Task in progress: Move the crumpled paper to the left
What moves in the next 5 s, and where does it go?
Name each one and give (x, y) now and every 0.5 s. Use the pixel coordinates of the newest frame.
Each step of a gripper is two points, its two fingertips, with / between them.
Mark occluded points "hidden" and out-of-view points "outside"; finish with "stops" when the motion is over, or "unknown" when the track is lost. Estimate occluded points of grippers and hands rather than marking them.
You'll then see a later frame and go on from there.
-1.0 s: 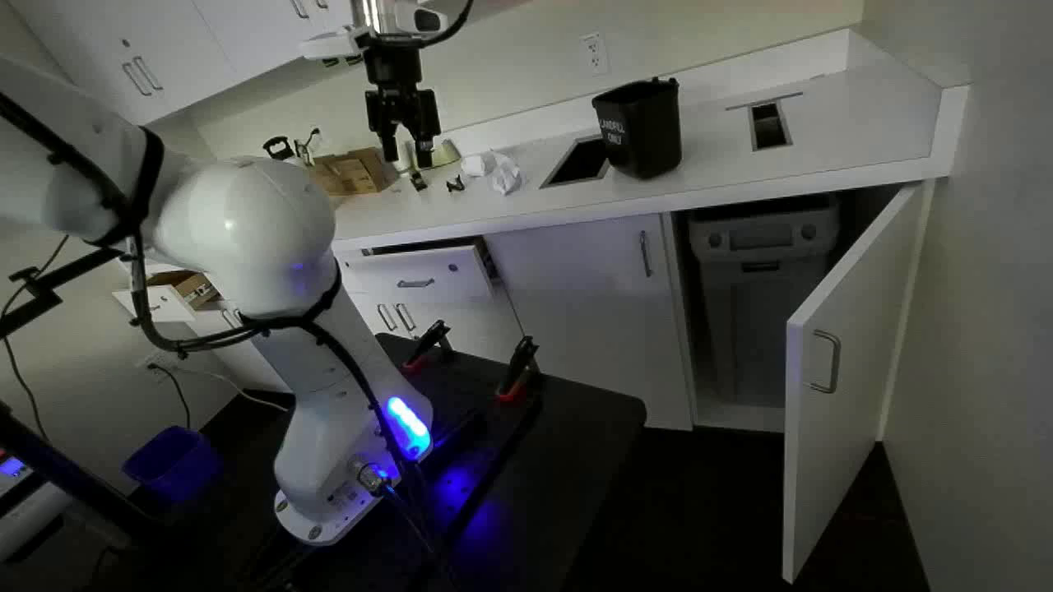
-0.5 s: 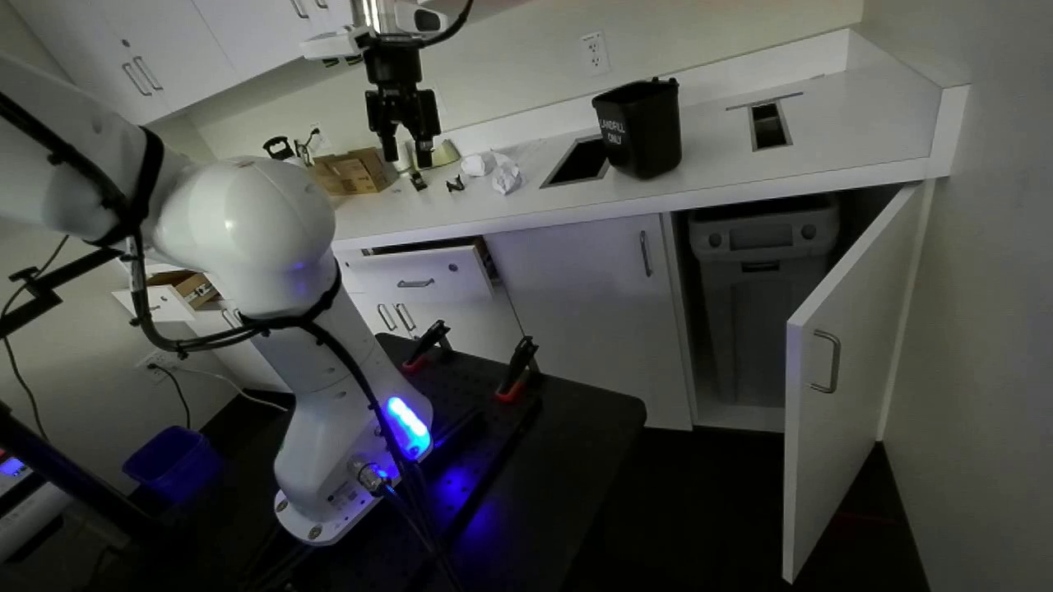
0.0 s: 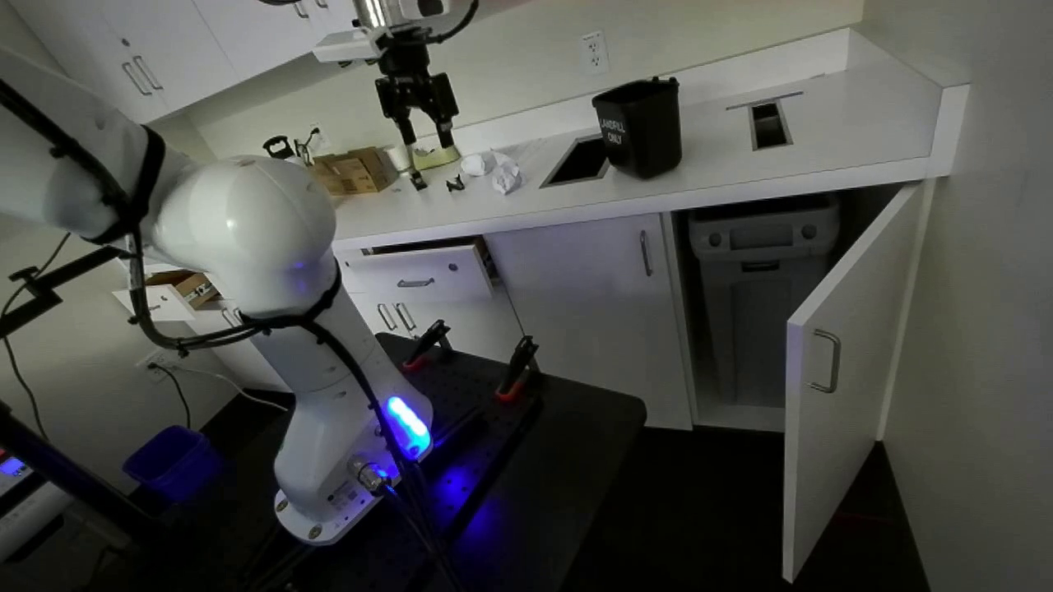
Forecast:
crumpled white paper: (505, 174) (505, 174) (505, 174) (505, 174) (505, 174) (505, 174) (506, 174) (503, 172) (475, 162) (446, 154) (403, 175)
gripper: (448, 147)/(413, 144) (477, 123)/(439, 127) (491, 132)/(454, 137) (509, 130)/(475, 132) (526, 147)/(493, 154) (523, 145)/(492, 160) (512, 152)/(489, 163) (509, 163)/(503, 165) (500, 161)/(500, 161) (441, 139)/(441, 139) (402, 162)/(401, 162)

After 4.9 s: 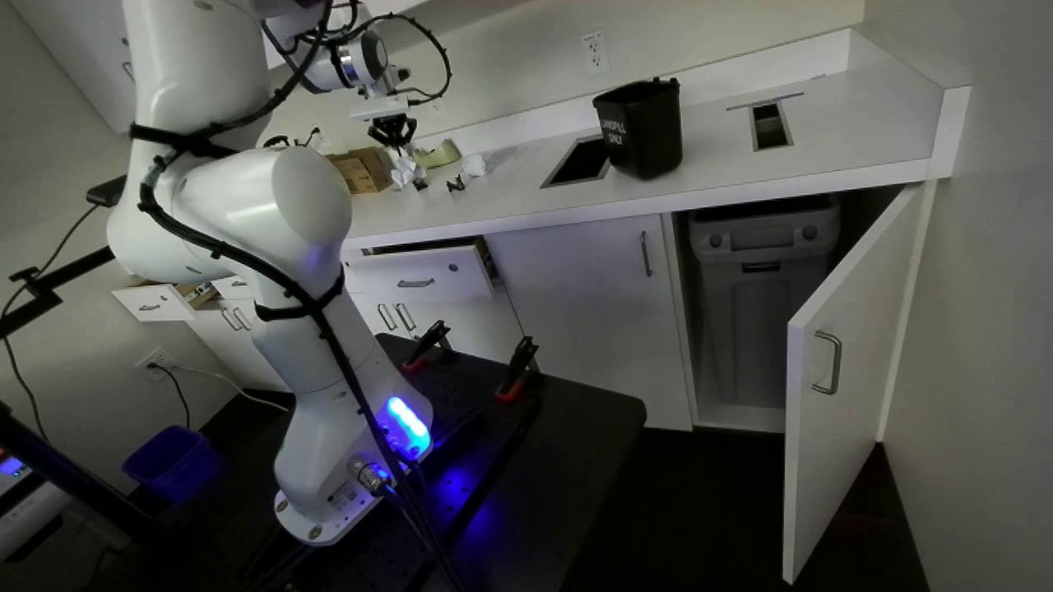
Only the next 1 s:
crumpled white paper: (405, 171) (391, 197) (397, 198)
gripper: (405, 156)/(404, 156) (389, 186)/(388, 186) (395, 190)/(380, 190)

